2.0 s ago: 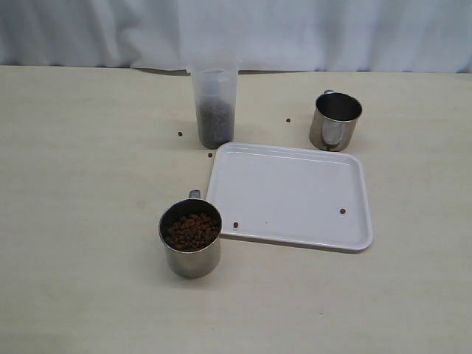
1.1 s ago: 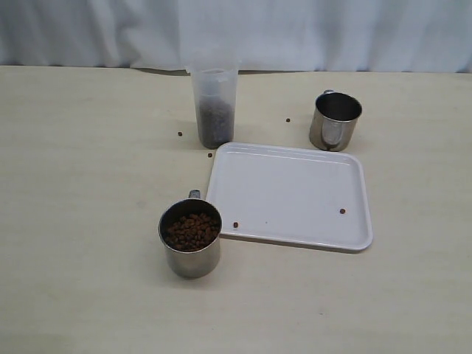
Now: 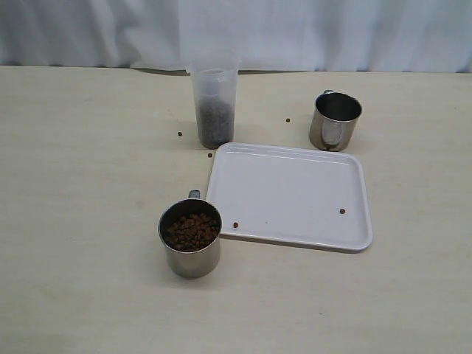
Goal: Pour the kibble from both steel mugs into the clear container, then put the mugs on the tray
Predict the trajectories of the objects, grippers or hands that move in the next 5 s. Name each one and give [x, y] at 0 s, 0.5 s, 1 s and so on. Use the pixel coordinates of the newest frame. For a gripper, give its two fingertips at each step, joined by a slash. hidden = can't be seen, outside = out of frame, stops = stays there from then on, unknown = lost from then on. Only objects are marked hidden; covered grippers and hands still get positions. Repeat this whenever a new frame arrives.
robot's left gripper: outside outside outside outside outside outside outside [51, 174]/[51, 174] [113, 212]/[137, 257] [124, 197]/[145, 237] [151, 221]/[162, 269]

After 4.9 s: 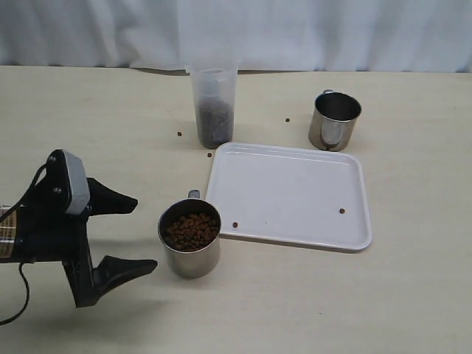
steel mug: [191, 237] [191, 237] [191, 236] [192, 235] [192, 235] [192, 235] [192, 235] [191, 233] [191, 231] [172, 197] [135, 147]
robot's left gripper: [140, 212]/[153, 256] [160, 211]/[174, 255] [180, 218]/[188, 262] [186, 216]/[194, 260] [187, 219]/[194, 264] [192, 214]/[197, 259] [193, 209]/[198, 255] [204, 210]/[208, 254] [207, 212]/[210, 256] [206, 206]/[211, 242] [150, 135]/[164, 165]

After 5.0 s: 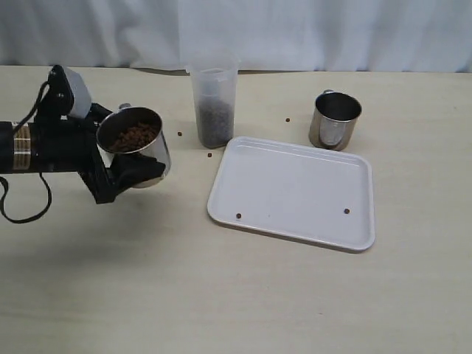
steel mug: [135, 147] [111, 90] [88, 98] [114, 57] [138, 48] [162, 39] [182, 32] [187, 32] [190, 30] stops
robot's left gripper: [150, 135]/[164, 165] [107, 77]/[139, 102] [97, 89]/[121, 101] [96, 49]/[134, 76] [128, 15]/[163, 44] [154, 4]/[185, 36] [160, 8]/[186, 43] [161, 5]/[182, 43] outside/[190, 34] outside/[191, 28] outside/[188, 36]

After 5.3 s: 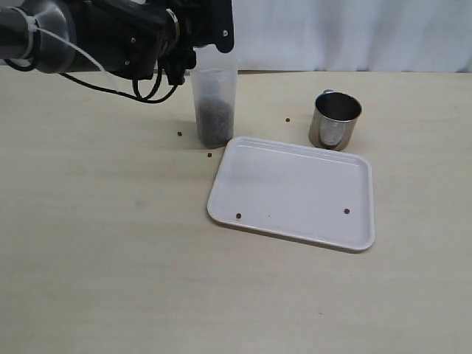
steel mug: [192, 30] [193, 26] [193, 24] [193, 25] [193, 26] [193, 27] [195, 22] [195, 21] [195, 21] [195, 23] [197, 25]
robot's left gripper: outside/[188, 37] outside/[189, 31] outside/[189, 30] outside/[188, 31] outside/[188, 37] outside/[187, 37] outside/[189, 28] outside/[187, 28] outside/[184, 26] outside/[183, 27] outside/[187, 27]

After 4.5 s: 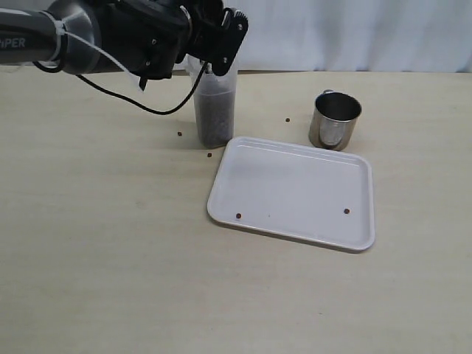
steel mug: [195, 23] [197, 25] [198, 25] [199, 23] [201, 25] [201, 27] [202, 30] [202, 30] [202, 28] [203, 16] [205, 11]
robot's left gripper: outside/[183, 27] outside/[187, 27] outside/[182, 22] outside/[187, 7] outside/[187, 18] outside/[181, 13] outside/[184, 24] outside/[175, 25] outside/[177, 27] outside/[191, 33] outside/[204, 29]

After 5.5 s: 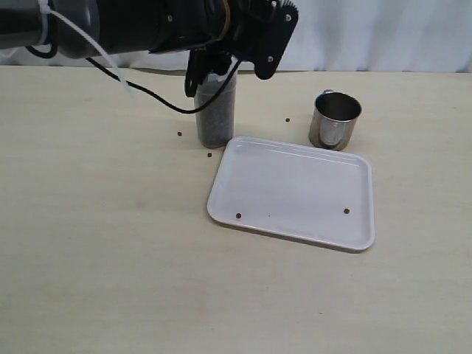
steel mug: [223, 26] [297, 49] [330, 138] [293, 152] [260, 164] [257, 167] [263, 167] stops
robot's left gripper: outside/[235, 43] [317, 16]/[313, 67] [331, 120]/[343, 159] [282, 130]/[297, 156] [259, 152]/[276, 175] [257, 155]/[274, 181] [265, 139]/[284, 169] [265, 92]/[283, 116] [93, 69]/[93, 69] outside [3, 157]/[3, 157]

